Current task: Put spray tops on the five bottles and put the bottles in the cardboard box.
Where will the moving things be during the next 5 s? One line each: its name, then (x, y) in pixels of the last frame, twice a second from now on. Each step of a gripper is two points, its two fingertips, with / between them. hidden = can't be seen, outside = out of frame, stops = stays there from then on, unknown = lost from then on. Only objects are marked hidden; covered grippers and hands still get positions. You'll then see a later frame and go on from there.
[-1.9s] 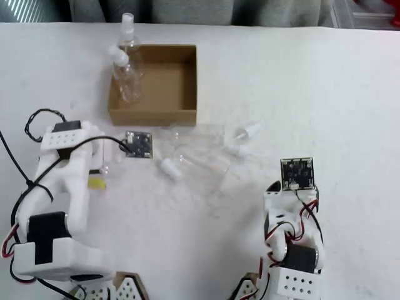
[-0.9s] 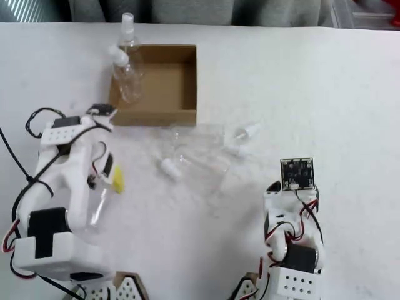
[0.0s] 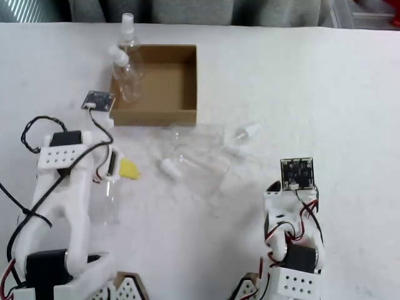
left gripper: (140, 176)/(98, 172) (141, 177)/(99, 170) (141, 179)/(99, 171) (138, 184)/(97, 173) (135, 186)/(96, 174) (133, 188)/(96, 174) (135, 192)/(97, 176) (136, 195)/(99, 180) (137, 193)/(98, 178) (137, 192)/(98, 177) (132, 191)/(95, 178)

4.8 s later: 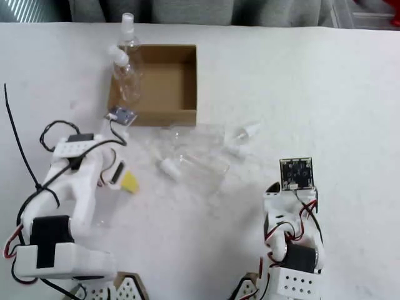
clear plastic bottle: (104, 199) (98, 199) (91, 198) (88, 197) stops
white spray top with tube: (168, 166) (168, 166) (168, 166) (167, 166) (167, 166) (166, 166) (157, 175) (154, 194) hidden hidden hidden
left gripper: (136, 192)/(98, 178) (125, 190)/(90, 178) (115, 189)/(82, 179) (111, 187)/(78, 179) stops
right gripper: (274, 184)/(279, 182) (275, 184)/(279, 182) (272, 183)/(277, 181) (236, 173)/(242, 168) (205, 173)/(214, 164) (174, 173)/(186, 159) (168, 183)/(179, 171) (160, 199)/(171, 187) (168, 196)/(176, 186) (223, 201)/(231, 192) (278, 206)/(286, 198)

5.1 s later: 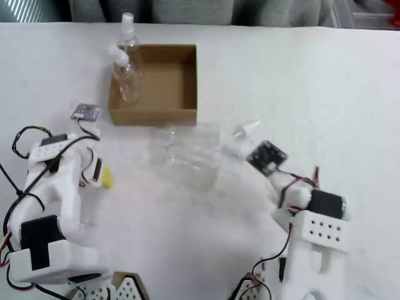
white spray top with tube: hidden hidden hidden hidden (306, 201) (308, 201) (320, 198) (323, 195) (321, 192) stops
right gripper: (289, 208)/(298, 199) (309, 218)/(317, 210) (320, 221)/(329, 214) (319, 217)/(331, 215) (318, 214)/(332, 215) (315, 209)/(334, 212) (324, 200)/(343, 204) (329, 194)/(347, 200) (330, 189)/(348, 197) (328, 191)/(345, 199) (322, 189)/(339, 196)

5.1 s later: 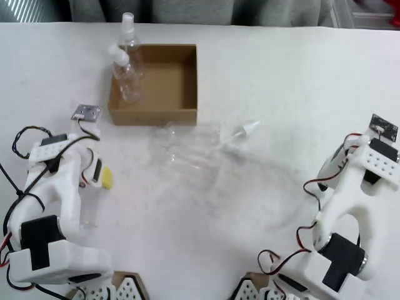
clear plastic bottle: (87, 197) (87, 197) (87, 197) (87, 197) (87, 197) (87, 197) (87, 197) (87, 197) (92, 189) (98, 179) (104, 169)
white spray top with tube: (319, 191) (319, 191) (319, 189) (320, 187) (321, 185) (293, 149) (246, 92) (214, 102) (204, 109) (198, 113) (193, 116)
left gripper: (109, 188)/(77, 179) (109, 189)/(77, 180) (109, 189)/(77, 180) (109, 189)/(77, 180) (109, 189)/(77, 180) (109, 189)/(77, 180) (109, 189)/(77, 180) (109, 189)/(77, 180) (116, 180)/(81, 171) (123, 168)/(86, 159) (131, 156)/(91, 147)
right gripper: (321, 189)/(338, 196) (319, 184)/(336, 191) (312, 184)/(329, 191) (313, 183)/(328, 189) (314, 181)/(328, 186) (284, 148)/(299, 151) (233, 92)/(252, 94) (202, 104)/(220, 103) (192, 113)/(211, 110) (186, 116)/(205, 112) (181, 119)/(200, 115)

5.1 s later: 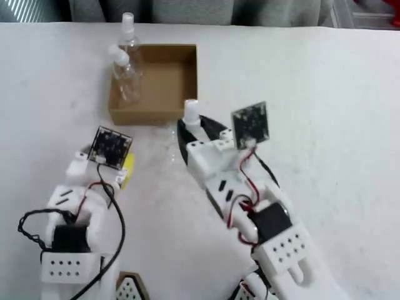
clear plastic bottle: (105, 167) (104, 151) (124, 148) (140, 151) (141, 154) stops
white spray top with tube: (192, 116) (193, 111) (193, 104) (209, 94) (214, 91) (204, 92) (205, 89) (206, 85) (204, 85) (203, 89) (202, 94)
left gripper: (132, 153)/(93, 145) (129, 137)/(96, 127) (150, 133)/(119, 121) (166, 139)/(137, 126) (167, 145)/(139, 131) (168, 149)/(139, 134) stops
right gripper: (180, 119)/(199, 115) (181, 112)/(201, 107) (180, 102)/(203, 99) (197, 87)/(222, 87) (202, 82)/(228, 83) (191, 87)/(216, 86) (193, 82)/(217, 82) (195, 77)/(219, 79) (193, 76)/(217, 79) (192, 81)/(217, 83) (191, 87)/(216, 90)

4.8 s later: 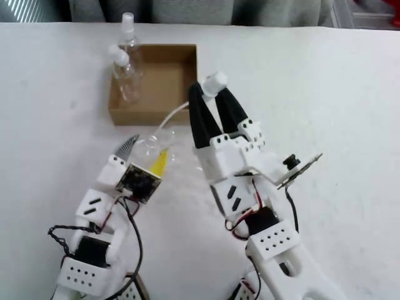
clear plastic bottle: (143, 156) (143, 156) (143, 156) (143, 156) (143, 156) (143, 156) (143, 156) (143, 156) (143, 156) (130, 151) (90, 139)
white spray top with tube: (206, 90) (195, 101) (177, 111) (167, 121) (165, 130) (164, 132) (161, 135) (160, 135) (160, 135) (143, 128) (84, 114)
left gripper: (168, 149)/(139, 134) (168, 149)/(139, 134) (168, 149)/(139, 134) (168, 149)/(139, 134) (166, 149)/(139, 134) (166, 149)/(139, 134) (167, 149)/(139, 134) (167, 149)/(139, 134) (167, 149)/(139, 134) (155, 140)/(125, 129) (112, 113)/(74, 118)
right gripper: (195, 82)/(221, 86) (184, 95)/(208, 96) (166, 108)/(189, 109) (154, 120)/(176, 119) (151, 127)/(174, 128) (150, 128)/(173, 130) (148, 134)/(171, 128) (148, 135)/(180, 123) (158, 129)/(198, 118) (168, 131)/(206, 122) (176, 126)/(215, 119)

